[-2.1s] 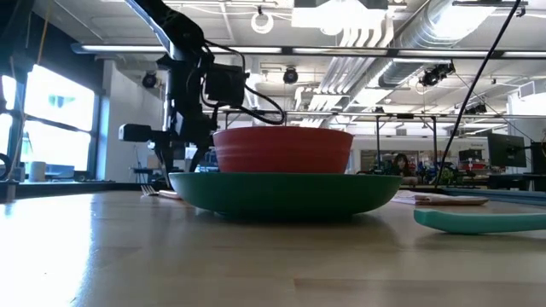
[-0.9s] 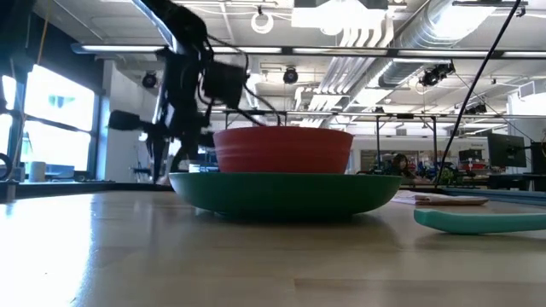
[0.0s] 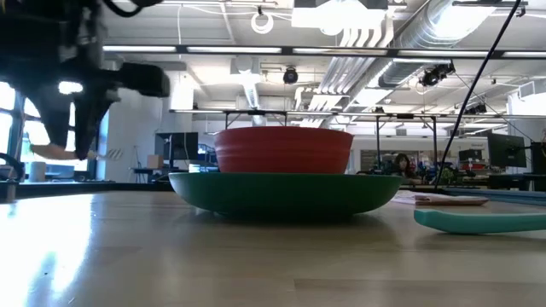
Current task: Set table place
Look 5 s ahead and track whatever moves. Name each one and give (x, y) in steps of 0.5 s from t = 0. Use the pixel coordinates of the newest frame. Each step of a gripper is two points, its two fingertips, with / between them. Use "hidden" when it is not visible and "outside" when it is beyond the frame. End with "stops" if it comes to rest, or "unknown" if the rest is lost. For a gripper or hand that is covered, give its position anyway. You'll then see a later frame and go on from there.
fork with peach handle: (73, 153) (90, 169) (98, 185) (104, 194) (109, 199) (115, 202) stops
robot's left gripper: (77, 159)/(68, 158) (96, 175)/(87, 176) (103, 196)/(95, 198) (105, 204)/(97, 205) (134, 196)/(108, 203) (164, 137)/(138, 146) (111, 143)/(108, 145) (115, 181)/(115, 181) (129, 188)/(129, 188) (132, 201)/(132, 201) (142, 200)/(142, 200)

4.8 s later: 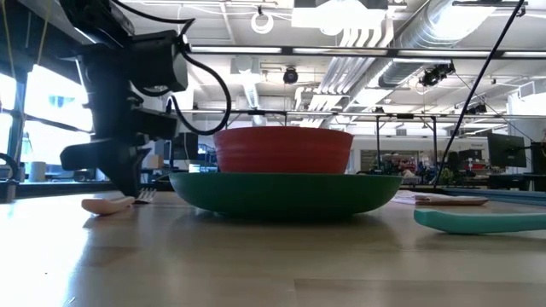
spoon with teal handle: (531, 222) (531, 222) (531, 222) (531, 222) (531, 222) (531, 222) (531, 222) (531, 222) (531, 222) (531, 222) (536, 207)
robot's left gripper: (139, 201)/(139, 201) (146, 200)/(146, 200) (181, 135)/(181, 135) (200, 72)/(200, 72) (226, 57)/(226, 57) stops

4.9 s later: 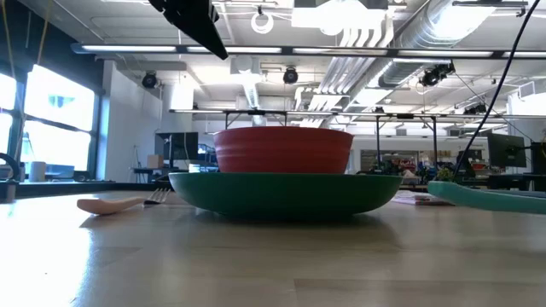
spoon with teal handle: (541, 205) (514, 214) (461, 79) (399, 66) (338, 53) (324, 48) (322, 45) (320, 44) (297, 55) (270, 66) (247, 67)
robot's left gripper: (226, 58)/(226, 58) (227, 57)/(227, 57) outside (305, 39)/(300, 24) (305, 62)/(304, 50) (296, 72)/(293, 61) (280, 89)/(278, 83) (281, 88)/(281, 87) (271, 91)/(270, 89) (254, 103)/(253, 102) (176, 66)/(174, 65)
robot's right gripper: outside outside outside (435, 6)/(435, 6) (379, 15)/(379, 15) (366, 18)/(366, 18) (356, 11)/(356, 11) (358, 8)/(358, 8) (359, 9)/(359, 9) (364, 7)/(368, 15) (383, 1)/(388, 7)

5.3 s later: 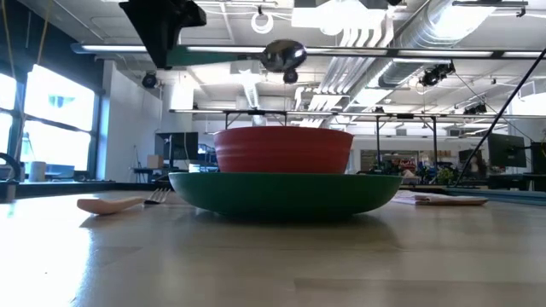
spoon with teal handle: (236, 56) (245, 122) (252, 136) (257, 139) (257, 142) stops
robot's left gripper: (167, 70)/(164, 69) (185, 107)/(182, 107) (197, 122)/(193, 122) (205, 124)/(202, 124) (206, 125)/(203, 126) (190, 136)/(186, 136) (199, 139)/(196, 139) (202, 136)/(191, 138) (231, 100)/(220, 101) (232, 41)/(228, 42) outside
robot's right gripper: (386, 4)/(391, 8) (389, 8)/(394, 11) (389, 8)/(394, 11) (389, 8)/(394, 11) (390, 8)/(395, 12) (390, 8)/(395, 12) (390, 8)/(395, 12) (390, 8)/(395, 12) (390, 8)/(395, 12) outside outside

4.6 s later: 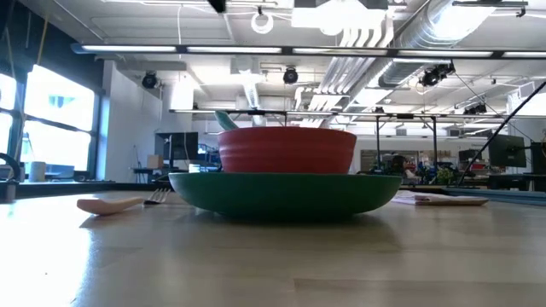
robot's left gripper: (223, 18)/(222, 18) outside (148, 49)/(148, 49) (133, 71)/(133, 71) (136, 75)/(136, 75) (146, 70)/(146, 70) stops
robot's right gripper: outside outside (423, 14)/(423, 14) (437, 33)/(437, 33) (430, 66)/(430, 66) (435, 79)/(435, 79) (425, 94)/(425, 94) stops

